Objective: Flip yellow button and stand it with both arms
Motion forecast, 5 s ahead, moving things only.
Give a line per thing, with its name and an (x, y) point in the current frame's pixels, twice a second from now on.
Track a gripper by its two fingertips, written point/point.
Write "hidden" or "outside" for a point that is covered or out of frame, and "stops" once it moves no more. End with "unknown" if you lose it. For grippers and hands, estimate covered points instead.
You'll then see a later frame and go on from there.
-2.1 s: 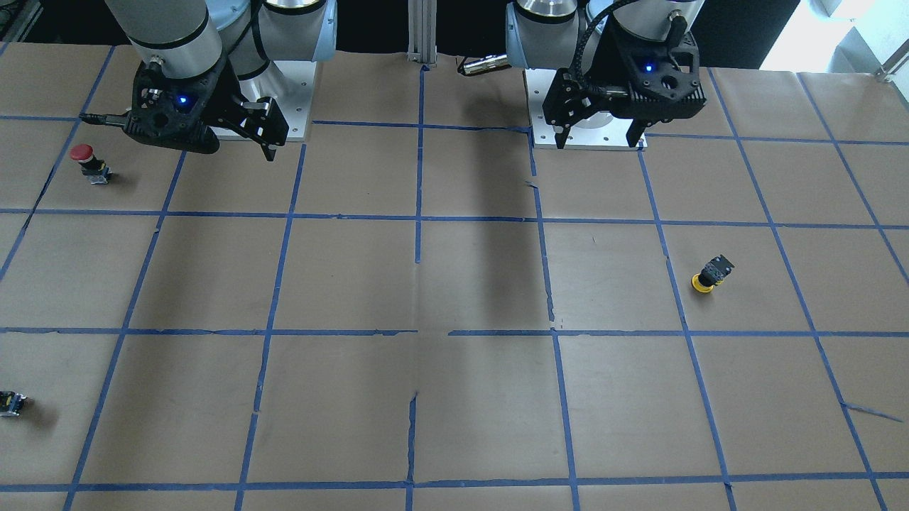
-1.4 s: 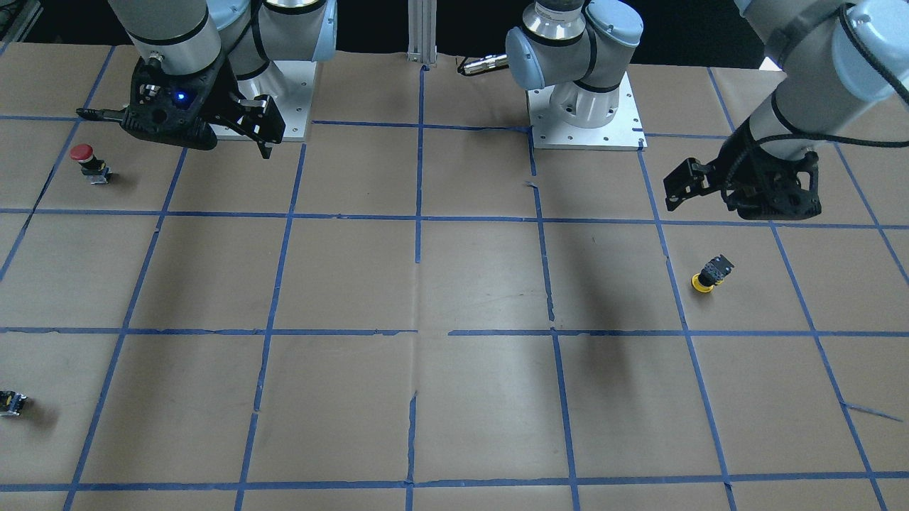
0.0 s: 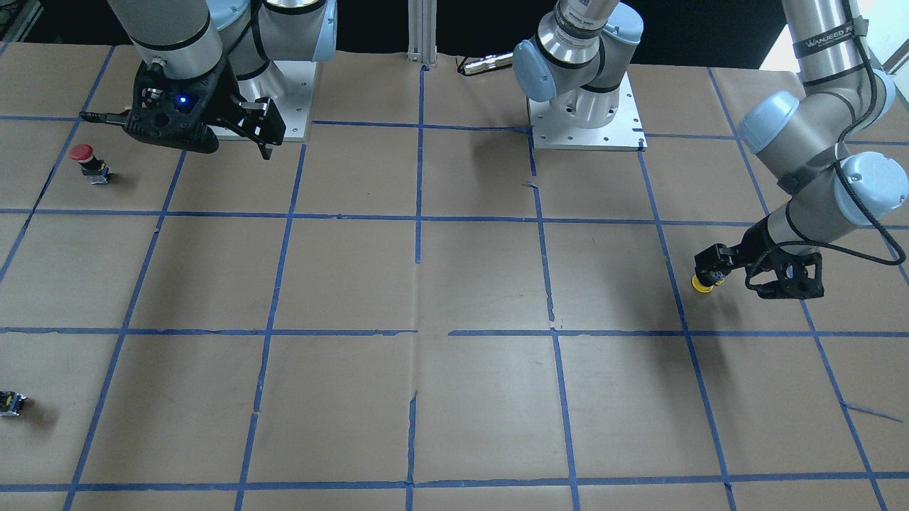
yellow push button: (712, 274) (708, 279) (703, 284) (689, 287) (627, 281) (481, 244) (421, 199) (366, 153) (332, 124) stops
robot's left gripper: (745, 272)/(699, 273) (741, 266)/(700, 268) (730, 267)/(706, 269) (700, 273)/(685, 272) (601, 263)/(591, 258) (485, 232)/(482, 223) (390, 177)/(392, 163) (350, 135)/(356, 117) (336, 116)/(344, 98) stops
robot's right gripper: (267, 153)/(203, 143) (267, 153)/(203, 143) (268, 155)/(205, 144) (266, 159)/(203, 148) (267, 162)/(206, 152) (276, 166)/(228, 160) (288, 169)/(261, 160) (281, 171)/(266, 157) (287, 158)/(275, 141) (302, 136)/(288, 121) (307, 117)/(294, 104)

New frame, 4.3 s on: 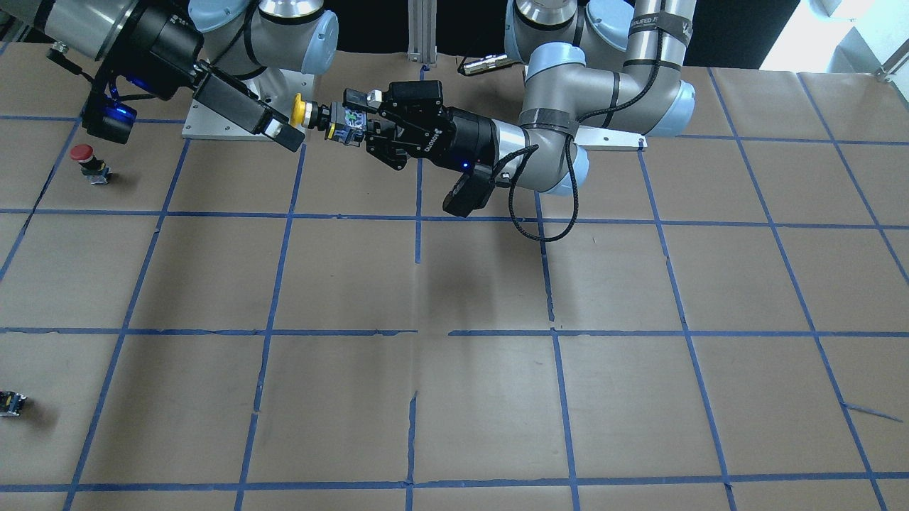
yellow push button: (328, 121) (328, 120) (327, 119) (327, 118) (268, 136) (204, 157) (131, 180) (82, 208) (55, 239) (46, 253) (50, 257)
robot's left gripper: (335, 115)/(342, 96) (335, 114)/(342, 96) (335, 113)/(342, 94) (334, 117)/(345, 87) (338, 132)/(340, 76) (382, 178)/(347, 127) (429, 193)/(376, 155) (540, 186)/(479, 173) (604, 179)/(538, 172) (624, 181)/(558, 175) (628, 182)/(562, 176)
robot's right gripper: (300, 143)/(286, 127) (306, 120)/(293, 106) (311, 119)/(302, 110) (310, 118)/(304, 112) (278, 123)/(273, 117) (187, 154)/(178, 152) (135, 173)/(113, 175) (72, 212)/(45, 219) (47, 244)/(20, 254) (53, 252)/(28, 262) (57, 256)/(33, 266)

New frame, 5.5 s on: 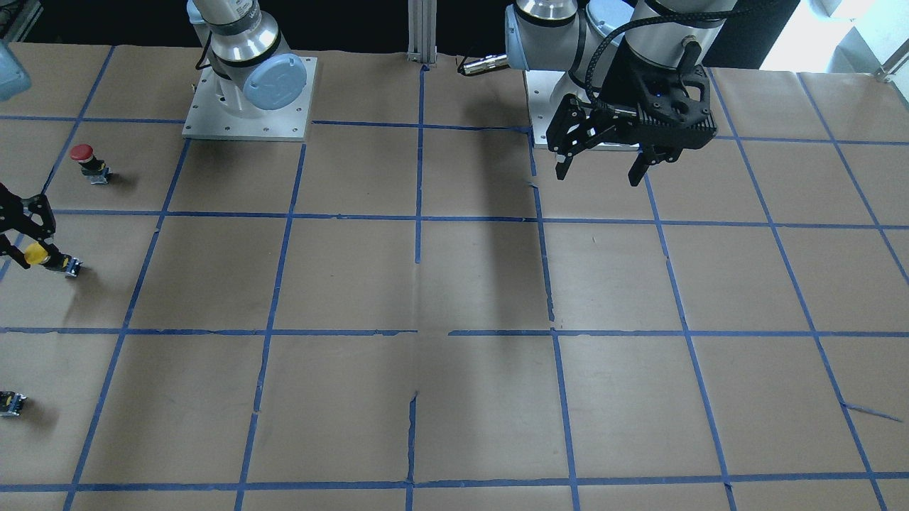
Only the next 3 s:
robot's right gripper: (59, 255)/(30, 267) (59, 239)/(2, 259) (76, 211)/(18, 225) (157, 190)/(95, 196) (258, 155)/(194, 153) (262, 124)/(196, 117) (256, 127)/(189, 118)

